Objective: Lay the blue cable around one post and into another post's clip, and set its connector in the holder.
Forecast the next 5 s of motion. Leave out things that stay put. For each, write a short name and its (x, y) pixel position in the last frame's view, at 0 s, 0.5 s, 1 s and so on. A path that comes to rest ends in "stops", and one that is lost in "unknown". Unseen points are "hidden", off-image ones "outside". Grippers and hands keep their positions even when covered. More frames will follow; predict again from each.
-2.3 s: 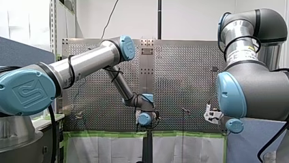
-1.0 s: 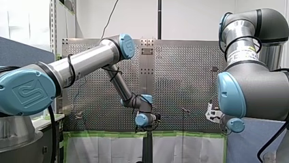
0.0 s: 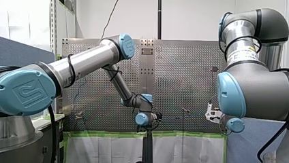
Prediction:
robot's right gripper: (217, 112) (217, 112) (217, 112) (217, 113) (217, 113) (217, 113) (217, 113) (217, 113) (219, 113) (222, 113) (226, 112)

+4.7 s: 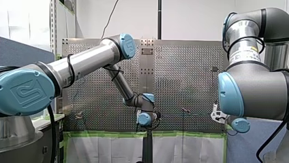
robot's left gripper: (158, 116) (165, 115) (169, 113) (170, 113) (171, 110) (171, 109) (172, 108) (171, 111) (169, 112) (170, 117) (169, 115)
robot's right gripper: (224, 113) (226, 112) (227, 111) (228, 110) (229, 109) (230, 108) stops

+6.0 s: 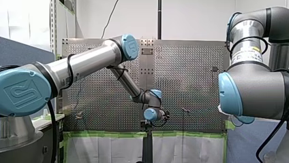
robot's left gripper: (168, 116) (167, 117) (167, 115) (167, 114) (173, 114) (175, 117) (180, 113) (180, 113) (175, 113) (174, 113) (173, 113)
robot's right gripper: (231, 106) (231, 106) (229, 105) (229, 105) (224, 105) (222, 106) stops

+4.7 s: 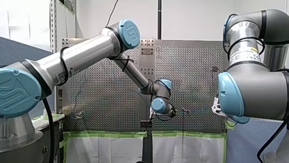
robot's left gripper: (174, 113) (172, 110) (170, 101) (167, 92) (162, 85) (156, 77) (151, 74) (143, 69) (133, 76) (128, 86) (122, 95)
robot's right gripper: (221, 107) (221, 107) (222, 107) (221, 107) (221, 107) (220, 107) (219, 107) (218, 107) (218, 106) (219, 99) (214, 86)

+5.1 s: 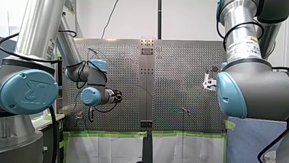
blue cable with connector: (131, 86) (132, 85) (133, 82) (134, 81) (134, 81) stops
robot's left gripper: (120, 97) (117, 97) (116, 95) (114, 94) (113, 95) (112, 96) (110, 97) (109, 97) stops
robot's right gripper: (213, 83) (208, 81) (209, 69) (216, 68) (222, 67) (221, 72) (217, 70) stops

